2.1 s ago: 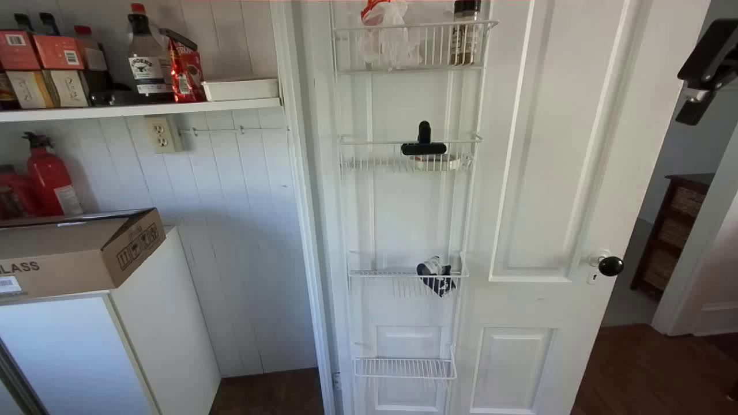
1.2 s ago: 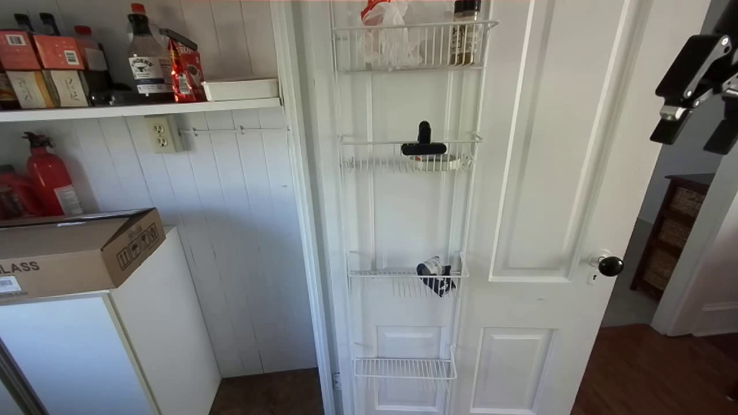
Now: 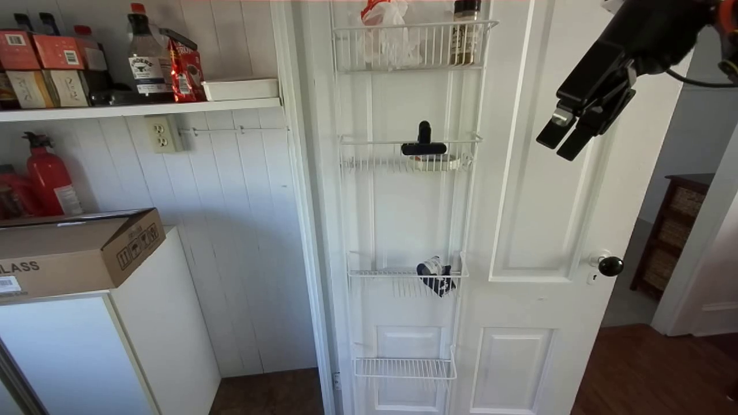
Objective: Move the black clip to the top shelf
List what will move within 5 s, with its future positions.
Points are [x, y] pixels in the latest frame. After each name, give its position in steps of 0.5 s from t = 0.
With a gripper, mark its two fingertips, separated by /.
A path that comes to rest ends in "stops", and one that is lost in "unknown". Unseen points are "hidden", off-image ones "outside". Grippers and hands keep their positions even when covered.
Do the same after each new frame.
gripper: [567, 155]/[548, 144] [522, 141]/[506, 130] [488, 145]/[481, 132] [488, 144]/[480, 131] [501, 133]/[490, 135] [495, 118]/[490, 130] [480, 118]/[478, 133] [465, 121]/[465, 139] [452, 120]/[451, 139] [440, 125]/[440, 144] [436, 121]/[435, 140]

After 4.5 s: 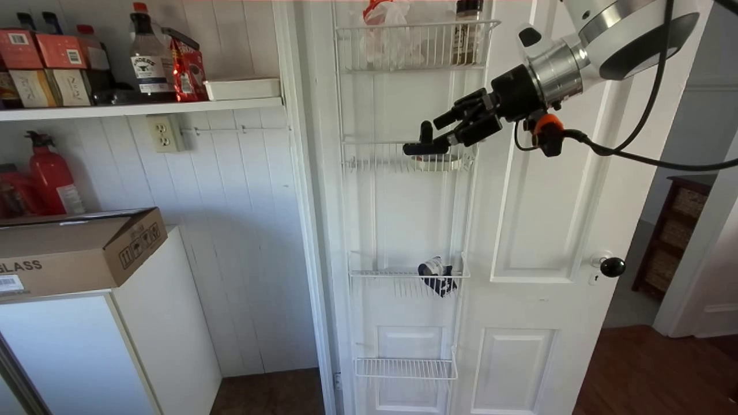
black clip: [426, 141] [426, 141] [426, 141] [426, 141] [426, 141] [426, 141] [427, 139] [426, 130] [428, 122] [435, 130] [451, 129]
gripper: [440, 125]/[439, 144] [436, 121]/[434, 140] [432, 117]/[429, 134] [425, 122]/[424, 129] [428, 121]/[424, 132] [425, 125]/[423, 133] [423, 126]/[422, 128] [420, 116]/[420, 118] [422, 102]/[421, 105] [427, 116]/[427, 119] [440, 116]/[439, 117]

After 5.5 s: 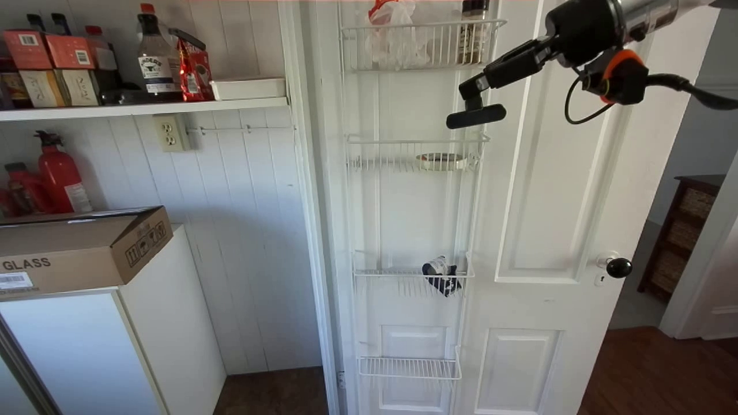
black clip: [475, 106] [493, 62] [489, 16] [472, 3] [457, 3] [448, 5] [438, 10] [432, 19] stops
gripper: [460, 93]/[460, 94] [478, 51]/[479, 51] outside outside outside outside outside [421, 6]/[421, 8] [422, 5]/[421, 11] [426, 1]/[427, 12] [428, 4]/[425, 17]

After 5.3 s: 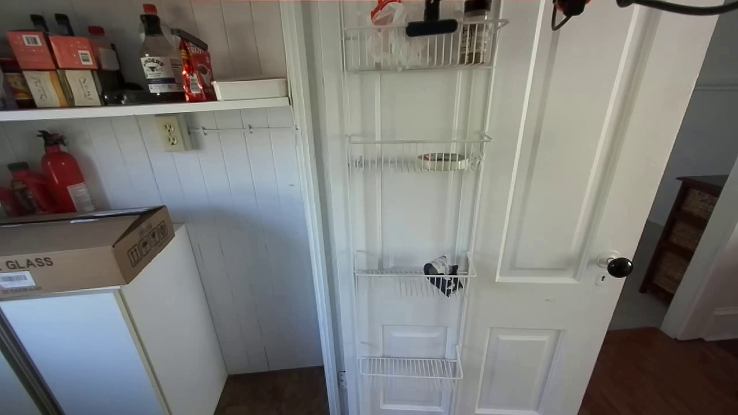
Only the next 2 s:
gripper: outside outside outside/[476, 1] outside outside

